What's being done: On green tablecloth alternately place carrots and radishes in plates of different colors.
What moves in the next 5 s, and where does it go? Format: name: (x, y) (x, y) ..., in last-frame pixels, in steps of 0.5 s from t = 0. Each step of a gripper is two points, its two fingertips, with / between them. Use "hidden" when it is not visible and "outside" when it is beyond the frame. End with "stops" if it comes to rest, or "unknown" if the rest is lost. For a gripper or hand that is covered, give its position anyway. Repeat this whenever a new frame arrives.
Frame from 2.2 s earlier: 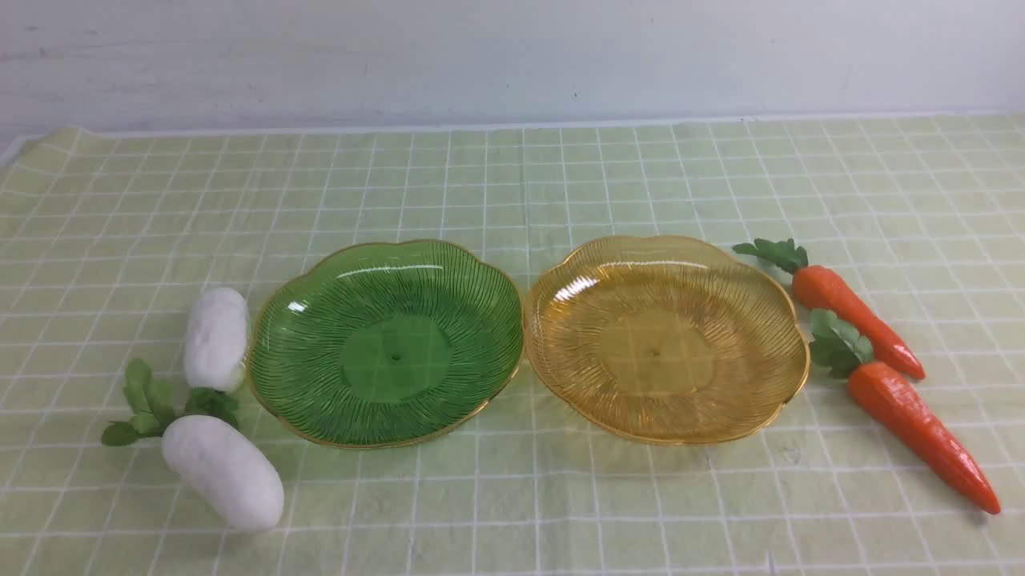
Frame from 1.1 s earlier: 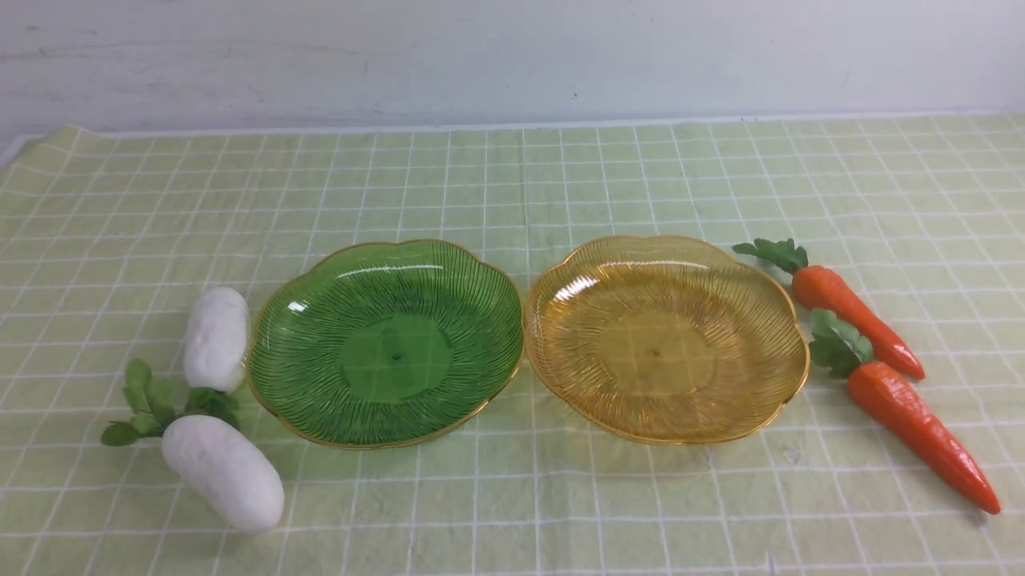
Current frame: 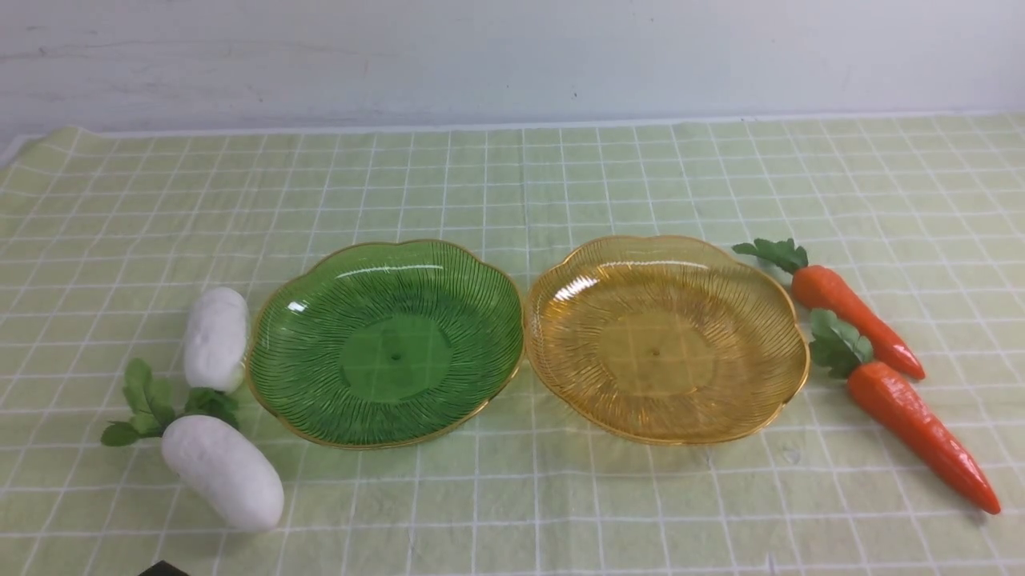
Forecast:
large orange carrot: (910, 418) (910, 418) (910, 418) (910, 418) (910, 418) (906, 392) (902, 366) (759, 264) (667, 296) (644, 346) (644, 346)
robot's left gripper: outside (192, 565)/(192, 565) outside outside outside outside outside outside outside outside outside
robot's right gripper: outside outside (970, 469)/(971, 469) (927, 427)/(932, 427) (909, 411)/(945, 397) (888, 451)/(928, 435) (896, 402)/(921, 394) (722, 247)/(738, 247) (672, 293)/(706, 287) (774, 252)/(829, 247) (830, 310)/(877, 303)

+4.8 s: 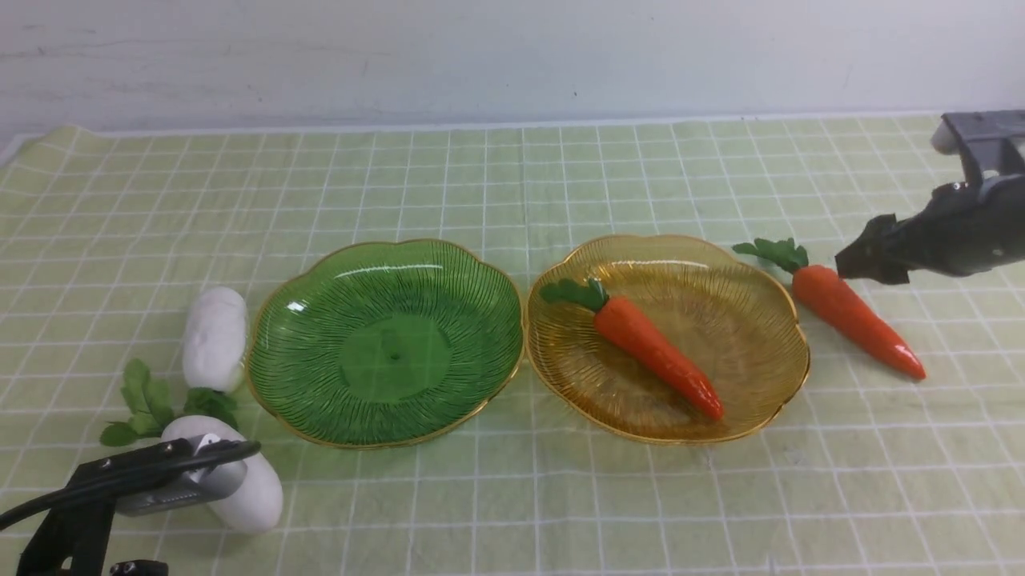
slim orange carrot: (841, 309) (841, 309) (855, 269) (769, 256) (713, 294) (694, 322) stops
long white radish: (203, 456) (203, 456) (203, 456) (203, 456) (203, 456) (203, 456) (203, 456) (210, 456) (213, 466) (206, 393) (275, 330)
robot's left gripper: outside outside outside outside outside (212, 556)/(251, 554) (140, 445)/(200, 436) (194, 463)/(255, 438) (198, 494)/(266, 467) (102, 460)/(173, 450) (274, 352)/(326, 340)
robot's right gripper: (841, 267)/(894, 258) (825, 331)/(868, 326) (872, 303)/(889, 299) (782, 213)/(800, 217) (722, 324)/(751, 318) (714, 240)/(772, 230) (922, 297)/(992, 281) outside stops

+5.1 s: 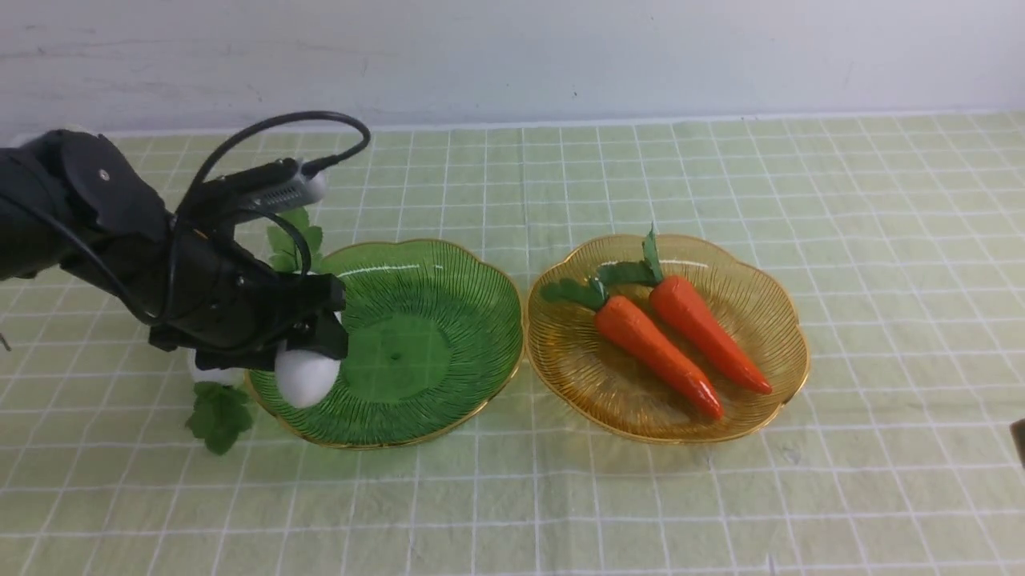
long white radish: (303, 323) (384, 342) (335, 366) stops
short white radish: (216, 355) (216, 355) (216, 355) (197, 359) (236, 350) (322, 330) (458, 347) (472, 352) stops
robot's left gripper: (286, 355)/(335, 344) (279, 346)/(352, 336) (149, 307)/(217, 279) (176, 346)/(233, 323) (139, 280)/(192, 263) (324, 301)/(372, 290) (354, 294)/(414, 282) (355, 317)/(412, 307) (385, 291)/(389, 291) (386, 292)/(386, 292) (383, 311)/(383, 311)
robot's right gripper: outside outside outside outside outside (1023, 425)/outside outside outside outside outside outside

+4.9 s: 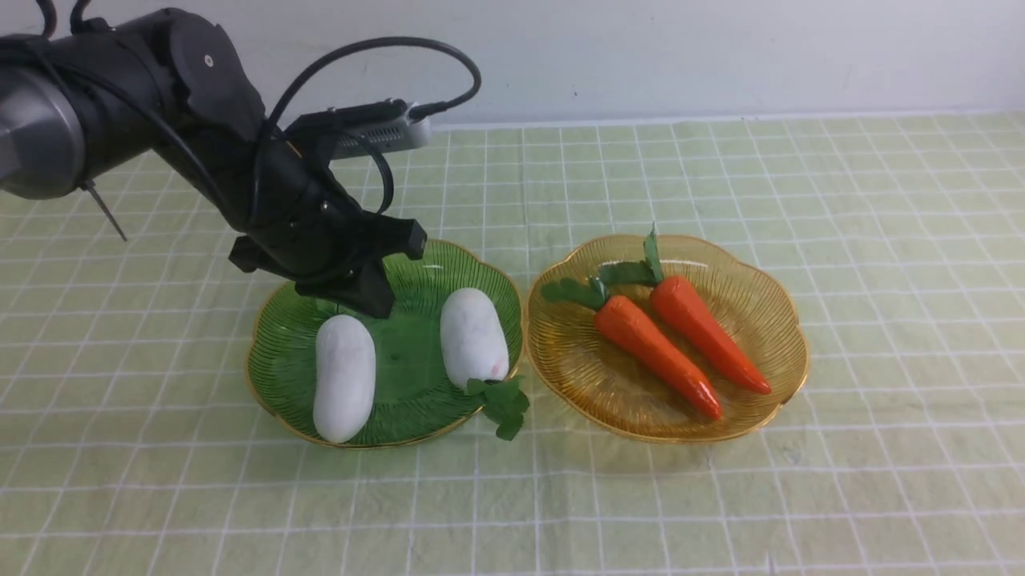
robot's left gripper: (384, 307)/(384, 307) (383, 315)/(383, 315) (373, 326)/(373, 326) (324, 303)/(324, 303) (257, 449)/(257, 449) (252, 521)/(252, 521) (224, 543)/(224, 543) (148, 522)/(148, 522) outside stops

